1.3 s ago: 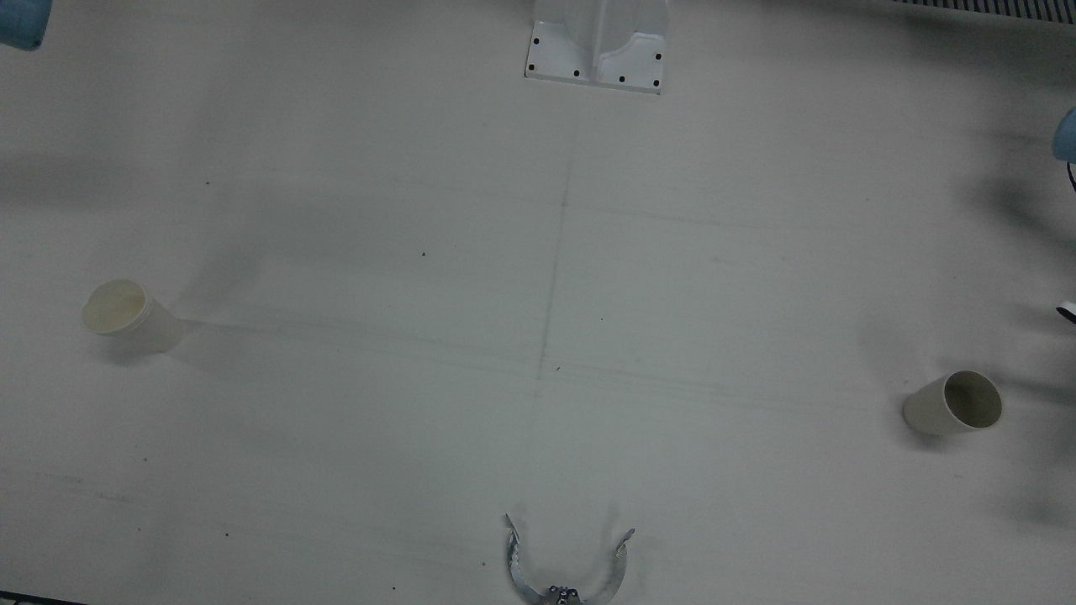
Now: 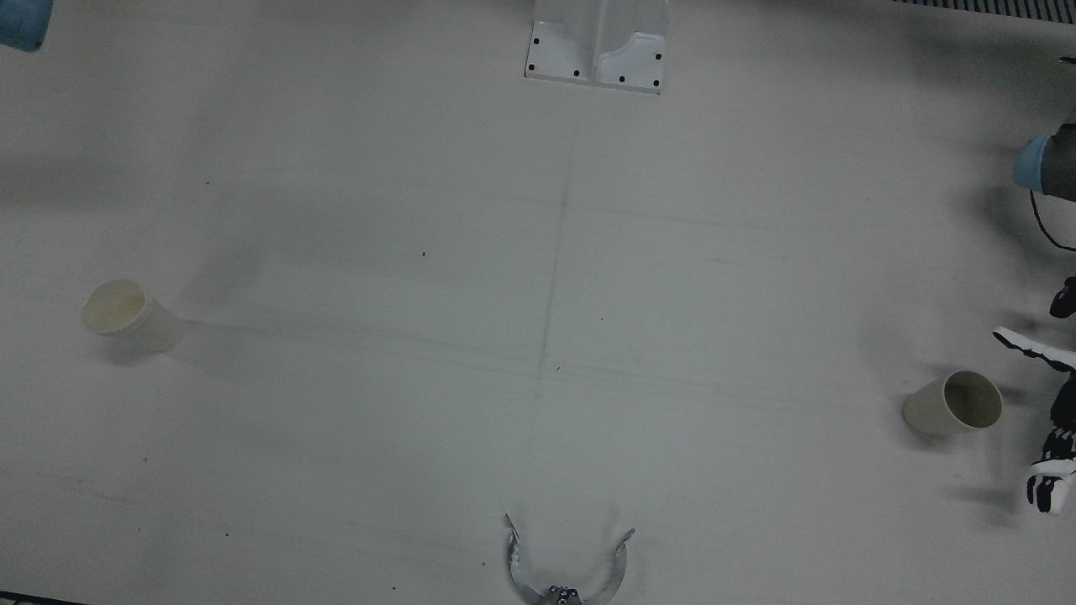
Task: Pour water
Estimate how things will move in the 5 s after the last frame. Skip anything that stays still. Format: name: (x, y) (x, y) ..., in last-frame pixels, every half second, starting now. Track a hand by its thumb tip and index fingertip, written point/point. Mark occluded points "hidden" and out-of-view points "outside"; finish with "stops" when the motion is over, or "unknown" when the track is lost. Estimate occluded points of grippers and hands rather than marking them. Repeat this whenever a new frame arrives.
right robot hand: (995, 331)/(1029, 469) (977, 333)/(1007, 471) (959, 334)/(985, 473) (941, 336)/(963, 475) (940, 336)/(958, 474) (940, 336)/(954, 473) (931, 338)/(947, 468) (921, 340)/(940, 462) (910, 342)/(933, 457) (915, 353)/(941, 450) (924, 366)/(953, 444)

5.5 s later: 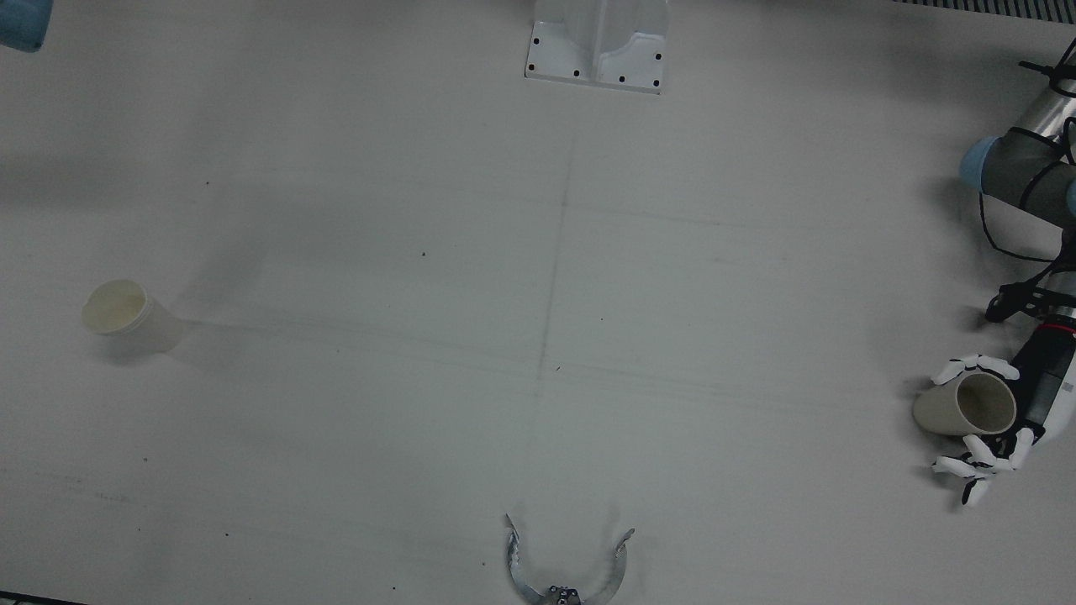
grey paper cup: (965, 405) (966, 401) (966, 397) (967, 393) (970, 390) stops
left robot hand: outside outside outside outside outside outside (59, 261)/(0, 375) (70, 269)/(0, 389) (116, 257)/(24, 386) (133, 262)/(48, 385) (149, 266)/(71, 384)

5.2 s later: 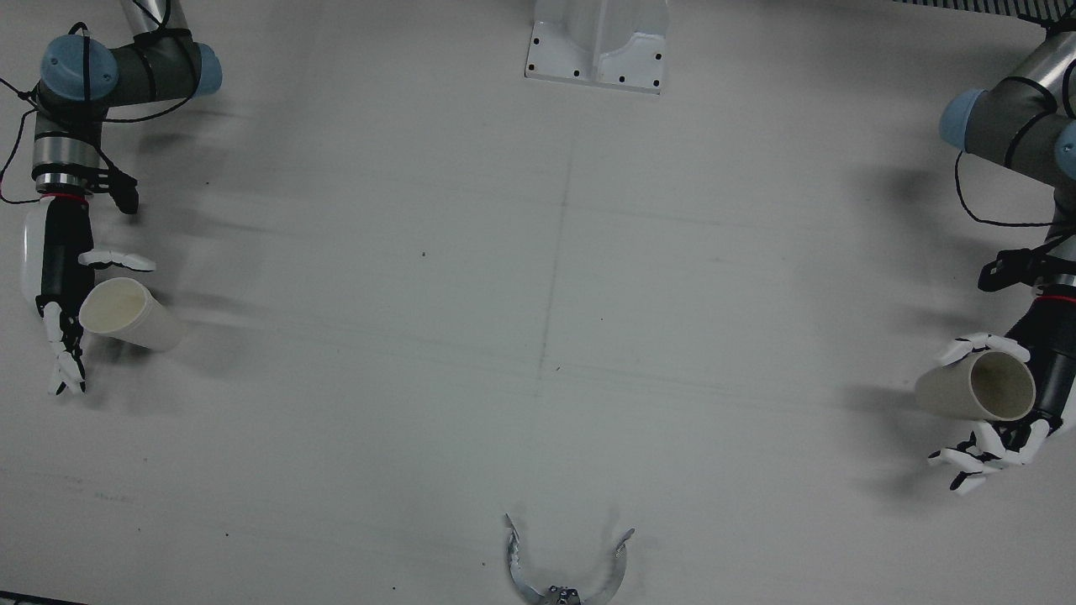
white paper cup: (131, 318) (132, 315) (133, 312) (134, 309) (122, 302) (64, 289) (6, 275) (26, 277) (104, 267) (232, 243) (333, 220)
grey paper cup: (975, 387) (976, 387) (976, 388) (977, 388) (987, 383) (979, 381) (971, 378) (811, 350) (682, 323) (603, 299) (537, 280)
left robot hand: (155, 267)/(79, 383) (163, 273)/(103, 369) (171, 278)/(128, 355) (179, 284)/(152, 340) (167, 272)/(124, 324) (104, 236)/(65, 319) (41, 200)/(6, 313) (92, 197)/(13, 322) (186, 195)/(87, 313) (311, 192)/(223, 282) (410, 189)/(330, 253)
right robot hand: (940, 361)/(977, 423) (940, 362)/(977, 423) (941, 362)/(978, 423) (941, 363)/(978, 423) (952, 358)/(988, 420) (945, 355)/(980, 418) (939, 352)/(973, 415) (780, 320)/(799, 383) (652, 290)/(662, 354) (572, 264)/(580, 333) (505, 243)/(510, 315)

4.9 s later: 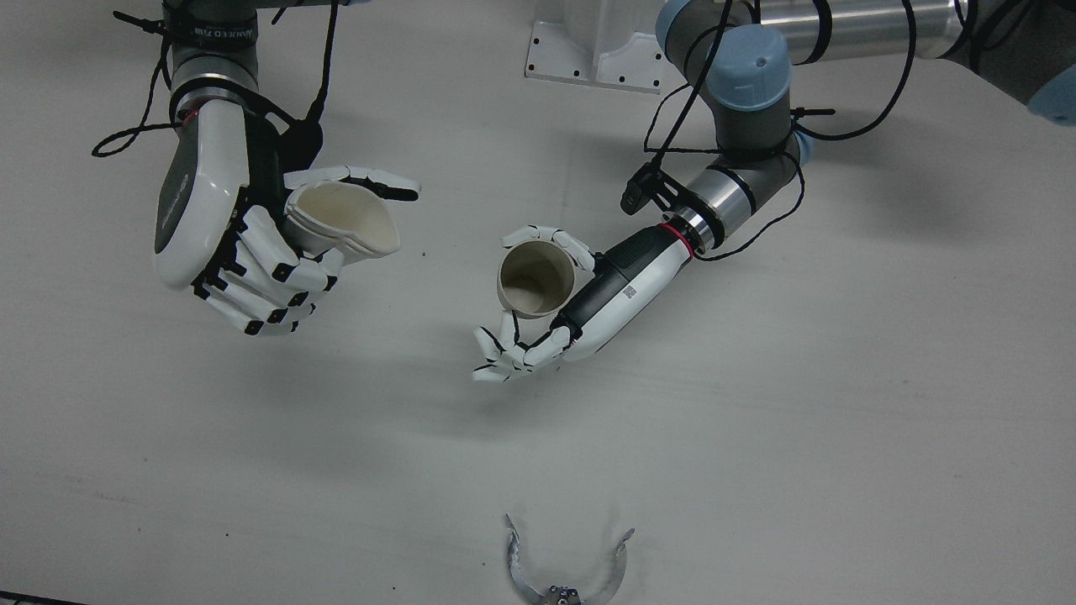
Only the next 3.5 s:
white paper cup: (341, 222) (288, 211) (235, 200) (183, 189) (25, 234) hidden hidden hidden
grey paper cup: (536, 279) (543, 284) (550, 289) (556, 294) (716, 375) (831, 387) (945, 399) (1037, 408)
left robot hand: (417, 190)/(338, 255) (371, 185)/(282, 241) (324, 180)/(226, 227) (278, 175)/(169, 212) (89, 212)/(0, 269) outside outside outside
right robot hand: (504, 242)/(509, 314) (511, 246)/(517, 319) (518, 251)/(524, 324) (524, 255)/(531, 329) (681, 335)/(701, 415) (795, 348)/(827, 427) (910, 362)/(953, 438) (1002, 373)/(1054, 447)

